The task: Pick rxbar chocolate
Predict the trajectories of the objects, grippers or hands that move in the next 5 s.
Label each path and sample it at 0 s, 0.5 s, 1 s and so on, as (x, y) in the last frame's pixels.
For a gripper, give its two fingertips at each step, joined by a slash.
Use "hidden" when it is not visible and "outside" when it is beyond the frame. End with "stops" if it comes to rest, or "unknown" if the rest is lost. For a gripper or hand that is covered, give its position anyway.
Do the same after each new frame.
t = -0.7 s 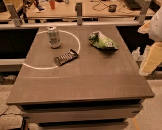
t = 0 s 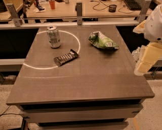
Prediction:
robot gripper: (137, 74)/(134, 31) (112, 77)/(107, 33) (98, 71)/(92, 30) (91, 61)/(82, 26) (85, 51)/(72, 21) (80, 54)/(69, 27) (79, 59)/(69, 32) (78, 61)/(69, 34) (76, 59)/(66, 36) (74, 58)/(63, 38) (74, 60)/(62, 41)

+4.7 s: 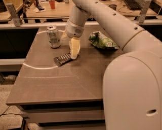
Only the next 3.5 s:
black chocolate RXBAR: (66, 58) (66, 58) (66, 58) (66, 58) (66, 58) (66, 57) (65, 54) (64, 51)
robot gripper: (73, 58)/(62, 39) (74, 61)/(63, 42) (74, 63)/(63, 45) (74, 64)/(64, 48) (71, 61)/(64, 51) (69, 60)/(64, 53) (67, 57)/(63, 50) (65, 54)/(62, 46)

